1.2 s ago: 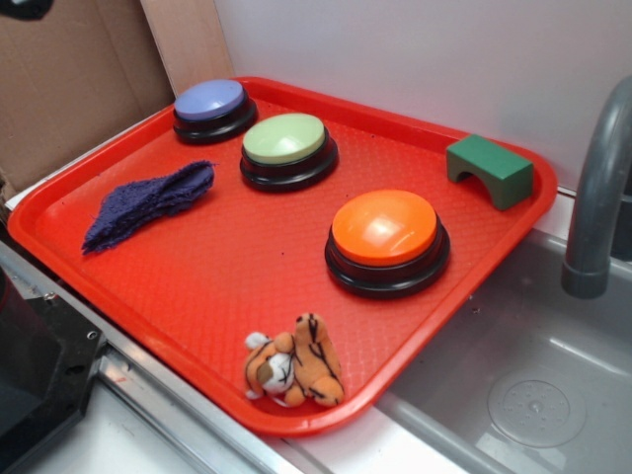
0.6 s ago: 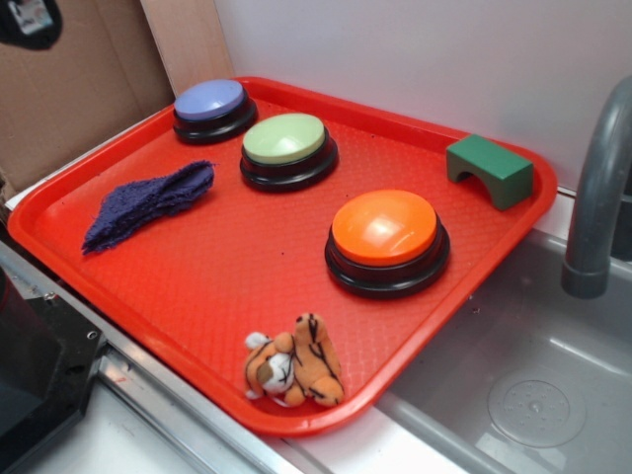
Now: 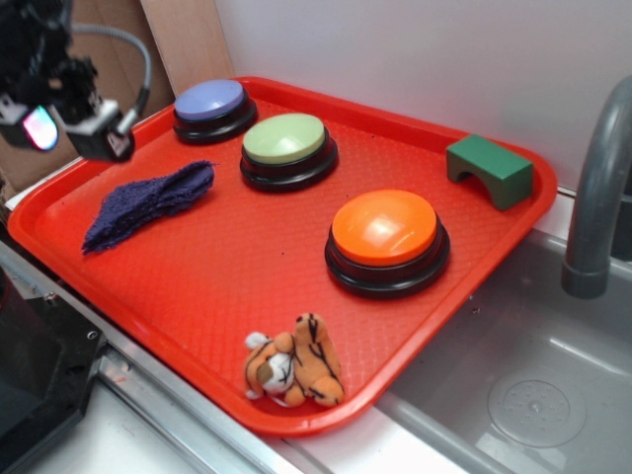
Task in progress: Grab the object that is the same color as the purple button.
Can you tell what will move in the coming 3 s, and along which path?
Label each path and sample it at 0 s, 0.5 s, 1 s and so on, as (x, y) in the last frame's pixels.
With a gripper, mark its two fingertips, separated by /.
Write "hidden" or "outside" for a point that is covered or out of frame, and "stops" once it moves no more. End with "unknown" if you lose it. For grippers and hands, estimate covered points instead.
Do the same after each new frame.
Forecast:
dark purple cloth: (146, 203) (146, 203) (146, 203) (150, 201) (160, 193) (161, 191) (156, 165)
robot's right gripper: (52, 149)/(114, 157) (70, 200)/(130, 208) (95, 221)/(148, 227) (106, 225)/(155, 232) (122, 221)/(153, 226) (127, 218)/(152, 221) (117, 189)/(138, 191)

